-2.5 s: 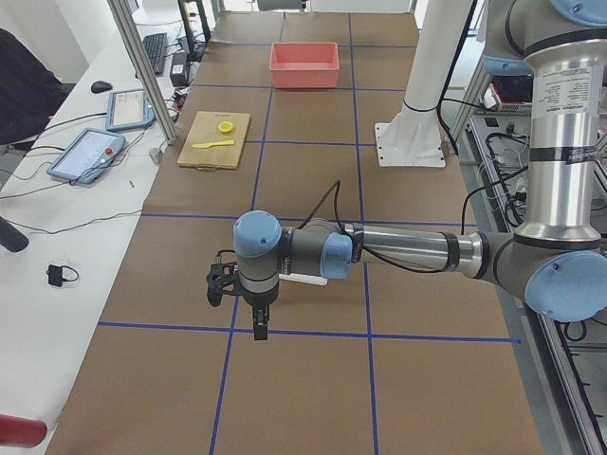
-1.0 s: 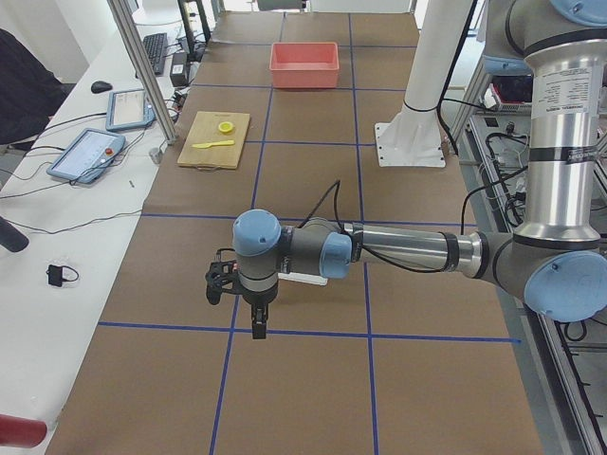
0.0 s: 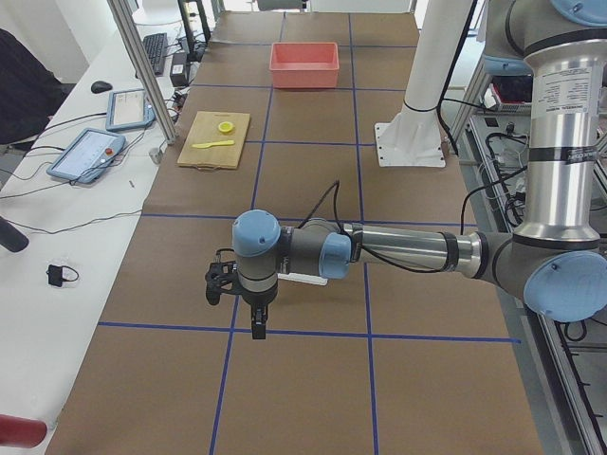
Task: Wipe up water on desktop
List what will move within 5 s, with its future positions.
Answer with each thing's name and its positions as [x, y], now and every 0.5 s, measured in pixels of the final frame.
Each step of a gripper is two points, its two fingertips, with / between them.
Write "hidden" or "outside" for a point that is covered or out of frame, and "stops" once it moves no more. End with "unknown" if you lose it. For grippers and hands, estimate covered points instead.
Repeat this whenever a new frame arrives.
robot's left gripper: [260, 334]/[262, 299] [259, 332]/[261, 298] [255, 329]/[258, 295] [243, 316]/[248, 283] [233, 294]/[240, 262] [241, 271]/[243, 240] [253, 253]/[254, 224] [258, 250]/[260, 222] [256, 253]/[258, 227] [256, 254]/[258, 233] [254, 252]/[256, 236]

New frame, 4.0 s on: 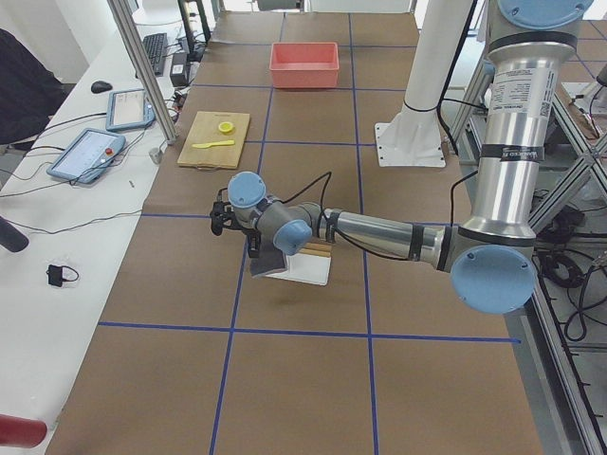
dark grey cloth: [268, 256] [268, 256] [268, 256] [267, 254] [266, 251] [262, 243] [254, 225] [253, 196] [252, 167] [255, 146] [263, 132]
robot's left gripper: [256, 253]/[258, 227] [256, 254]/[258, 233] [254, 252]/[256, 236] [256, 244]/[257, 239] [258, 243]/[258, 242] [254, 241]/[254, 240] [246, 218]/[246, 217] [231, 165]/[231, 164] [236, 149]/[235, 148] [241, 134]/[241, 134] [249, 122]/[248, 121]
robot's right gripper: [299, 8]/[301, 2] [299, 8]/[301, 2] [299, 8]/[301, 2] [299, 8]/[300, 2] [299, 9]/[301, 3] [298, 9]/[300, 3] [296, 8]/[297, 2] [289, 9]/[288, 4] [272, 21]/[270, 17] [274, 44]/[267, 40] [279, 66]/[269, 60]

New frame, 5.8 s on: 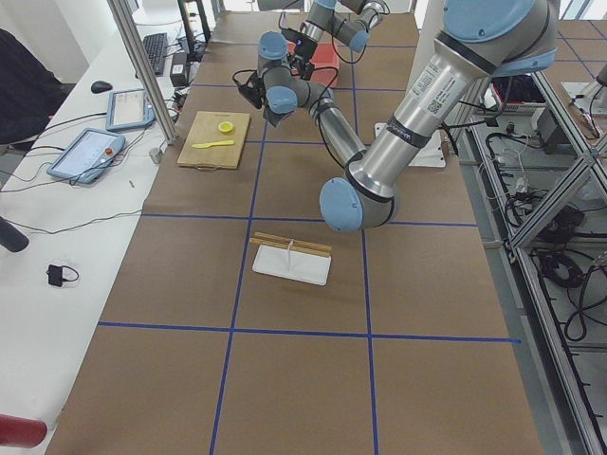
dark grey cloth: [276, 112] [279, 106] [281, 106] [283, 106] [283, 106] [283, 106] [284, 106] hidden hidden hidden [295, 108]
robot's left gripper: [267, 105]/[266, 105] [271, 98]/[270, 98] [274, 99]/[273, 99] [275, 101]/[275, 100] [278, 101]/[277, 101] [278, 102]/[276, 100] [281, 112]/[266, 96] [278, 122]/[264, 103] [268, 134]/[257, 113] [255, 149]/[250, 129] [250, 155]/[246, 134]
robot's right gripper: [296, 90]/[283, 82] [299, 94]/[285, 86] [299, 94]/[286, 86] [294, 95]/[288, 90] [292, 94]/[289, 92] [291, 93]/[290, 93] [288, 91]/[287, 91] [284, 81]/[284, 80] [279, 75]/[278, 75] [278, 83]/[277, 82] [293, 100]/[293, 100]

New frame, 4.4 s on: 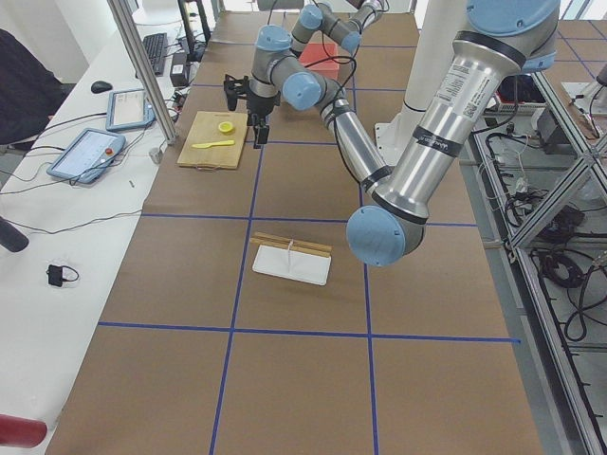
robot's left gripper: [257, 147]/[251, 126] [251, 154]/[247, 133] [248, 160]/[245, 139] [245, 166]/[242, 145] [243, 167]/[240, 147] [244, 166]/[240, 145] [244, 166]/[240, 146] [244, 165]/[241, 145] [244, 166]/[241, 146] [243, 172]/[239, 153] [242, 173]/[238, 154]
robot's right gripper: [276, 80]/[276, 79] [290, 97]/[290, 96] [306, 110]/[306, 110] [325, 115]/[324, 115] [338, 111]/[338, 111] [322, 115]/[322, 115] [295, 106]/[295, 106] [285, 98]/[285, 98] [274, 92]/[274, 92] [286, 100]/[285, 100] [316, 108]/[316, 107]

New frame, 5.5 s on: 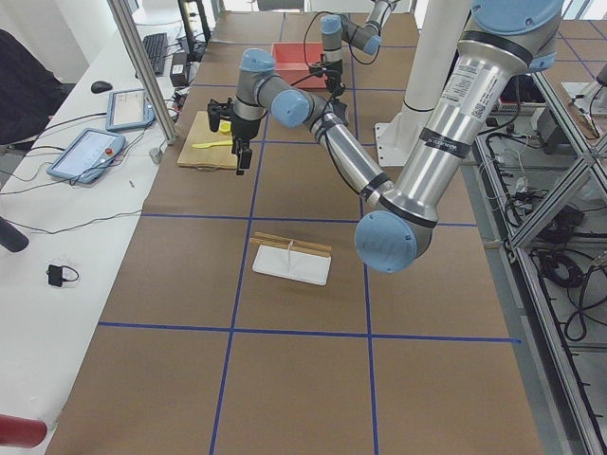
dark grey cloth: [335, 113] hidden hidden hidden hidden hidden [300, 36] [300, 45] [302, 58] [303, 68] [303, 68]
robot's left gripper: [239, 175]/[235, 155] [239, 173]/[235, 153] [239, 172]/[235, 153] [239, 174]/[235, 154] [240, 174]/[236, 154] [241, 172]/[237, 153] [244, 173]/[240, 153] [244, 173]/[240, 153] [245, 171]/[241, 151] [234, 181]/[234, 158] [233, 245]/[245, 220]
robot's right gripper: [337, 104]/[336, 103] [311, 106]/[311, 105] [285, 103]/[285, 103] [268, 90]/[268, 90] [257, 55]/[257, 55] [267, 18]/[267, 18] [296, 23]/[295, 23] [306, 30]/[305, 30] [307, 26]/[305, 22] [301, 22]/[301, 14] [301, 23]/[303, 15]

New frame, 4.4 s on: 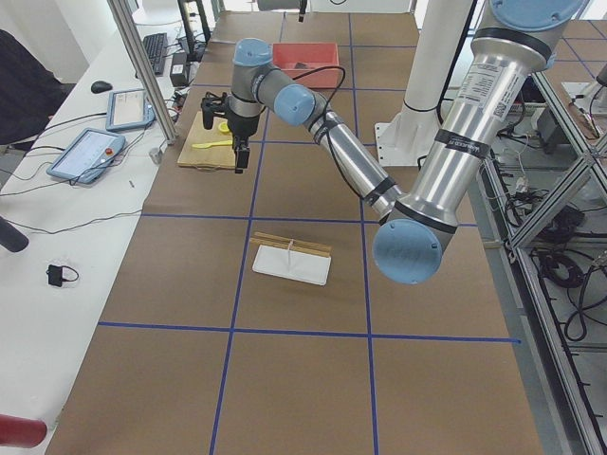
robot's left gripper: [236, 176]/[235, 153] [232, 232]/[242, 207] [241, 292]/[253, 262] [250, 311]/[257, 278] [253, 318]/[256, 284] [262, 336]/[264, 301] stops
robot's right gripper: [301, 22]/[301, 15] [302, 23]/[303, 15] [299, 18]/[299, 10] [301, 13]/[302, 7] [304, 11]/[306, 5] stops

